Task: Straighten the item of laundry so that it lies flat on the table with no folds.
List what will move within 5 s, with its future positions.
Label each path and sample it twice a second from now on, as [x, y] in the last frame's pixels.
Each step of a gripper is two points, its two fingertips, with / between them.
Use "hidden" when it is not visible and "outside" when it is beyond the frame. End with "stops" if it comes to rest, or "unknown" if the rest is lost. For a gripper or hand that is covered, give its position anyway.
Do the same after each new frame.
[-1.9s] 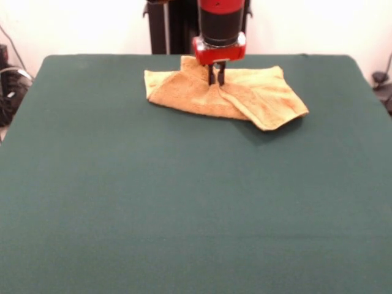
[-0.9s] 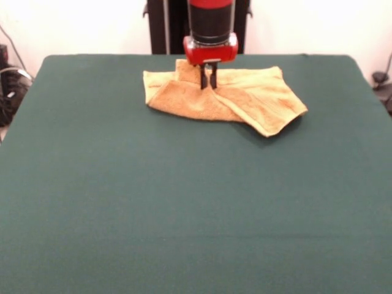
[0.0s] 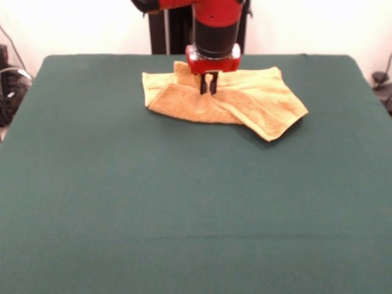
orange towel: [225, 99] [226, 99] [229, 109] [232, 113] [233, 119] [228, 129] stops
gripper: [212, 95]/[211, 95] [212, 95]/[211, 95] [214, 103]/[213, 103] [216, 106]/[216, 106] [211, 113]/[211, 113] [214, 139]/[211, 139] [238, 163]/[214, 162] [243, 172]/[217, 172] [239, 164]/[211, 163] [203, 115]/[177, 109] [139, 91]/[123, 79]

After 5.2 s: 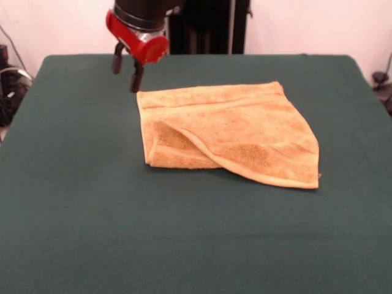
gripper: [132, 90]/[119, 76] [148, 91]/[139, 77] [151, 92]/[142, 77] [145, 95]/[138, 80] [147, 102]/[140, 86] [164, 113]/[156, 97] [163, 129]/[155, 114] [160, 137]/[153, 122] [161, 132]/[155, 117] [166, 115]/[159, 100] [165, 112]/[158, 98]

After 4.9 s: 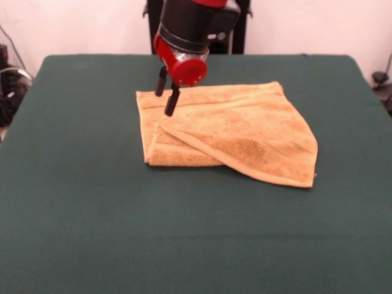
gripper: [165, 112]/[158, 97] [165, 121]/[158, 106] [166, 133]/[159, 119] [165, 142]/[159, 128] [168, 145]/[162, 131] [176, 127]/[171, 113] [182, 107]/[178, 92] [174, 117]/[170, 102] [174, 127]/[170, 113] [174, 129]/[170, 115] [183, 115]/[179, 101]

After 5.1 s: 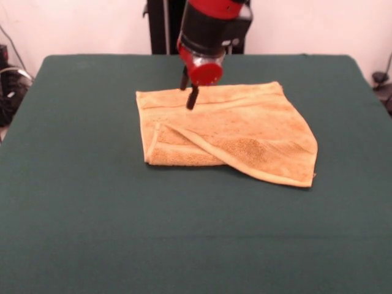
gripper: [187, 107]/[182, 92] [187, 90]/[182, 75] [162, 103]/[156, 87] [138, 120]/[133, 104] [151, 128]/[147, 113] [201, 131]/[196, 116] [184, 138]/[181, 123] [157, 133]/[154, 118] [158, 144]/[156, 130] [158, 143]/[156, 129] [158, 137]/[158, 137]

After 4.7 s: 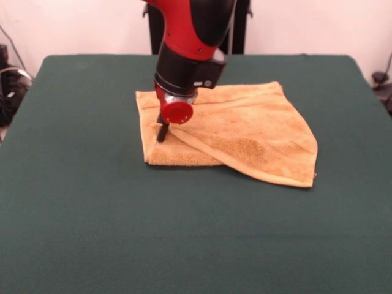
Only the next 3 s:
orange towel: [227, 132] [227, 132] [228, 133] [228, 136] [226, 144] [224, 152] [223, 158]
gripper: [158, 140]/[157, 132] [159, 136]/[159, 136] [164, 139]/[164, 139] [161, 156]/[161, 156] [148, 182]/[148, 182] [152, 214]/[152, 214] [177, 251]/[168, 230]

